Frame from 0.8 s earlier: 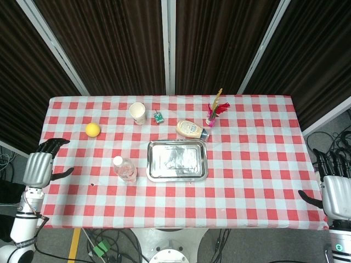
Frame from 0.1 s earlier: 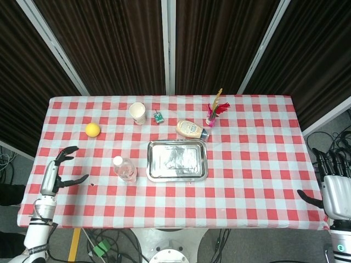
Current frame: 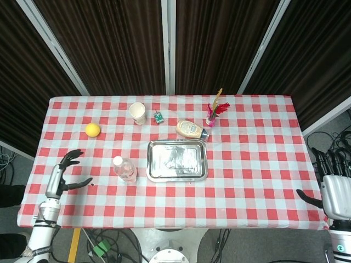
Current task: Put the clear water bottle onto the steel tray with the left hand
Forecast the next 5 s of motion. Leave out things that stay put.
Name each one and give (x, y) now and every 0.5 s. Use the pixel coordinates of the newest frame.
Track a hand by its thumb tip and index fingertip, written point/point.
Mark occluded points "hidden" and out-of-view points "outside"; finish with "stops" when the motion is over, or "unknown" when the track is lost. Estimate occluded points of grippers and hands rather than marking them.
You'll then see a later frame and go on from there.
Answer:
clear water bottle: (126, 170) (126, 170) (126, 170) (125, 170) (123, 164) (131, 154) (124, 139) (118, 137) (125, 138) (119, 132) (120, 135)
left robot hand: (92, 178)/(83, 152) (112, 178)/(102, 153) (131, 179)/(123, 153) (138, 176)/(134, 158) (138, 168)/(133, 159) (146, 157)/(141, 149) (140, 142)/(134, 134) (136, 139)/(129, 131) (143, 141)/(136, 132) (139, 135)/(132, 125) (139, 138)/(132, 129)
right robot hand: (297, 190)/(312, 148) (297, 189)/(312, 148) (299, 188)/(315, 147) (300, 187)/(317, 146) (301, 187)/(318, 146) (301, 188)/(319, 146) (301, 189)/(318, 147) stops

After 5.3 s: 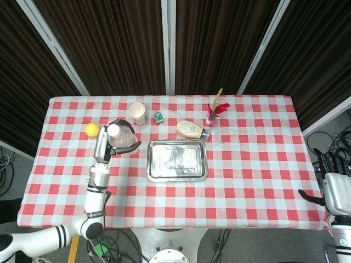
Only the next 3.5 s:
clear water bottle: (122, 138) (132, 151) (156, 156) (162, 155) (161, 154) (161, 157) (159, 157) (155, 158)
left robot hand: (141, 142)/(134, 133) (147, 153)/(140, 144) (170, 156)/(162, 146) (176, 157)/(168, 143) (175, 157)/(171, 144) (175, 157)/(170, 141) (170, 154)/(162, 131) (143, 142)/(133, 118)
right robot hand: (298, 190)/(314, 148) (302, 189)/(320, 147) (308, 186)/(329, 144) (311, 185)/(334, 143) (310, 184)/(333, 143) stops

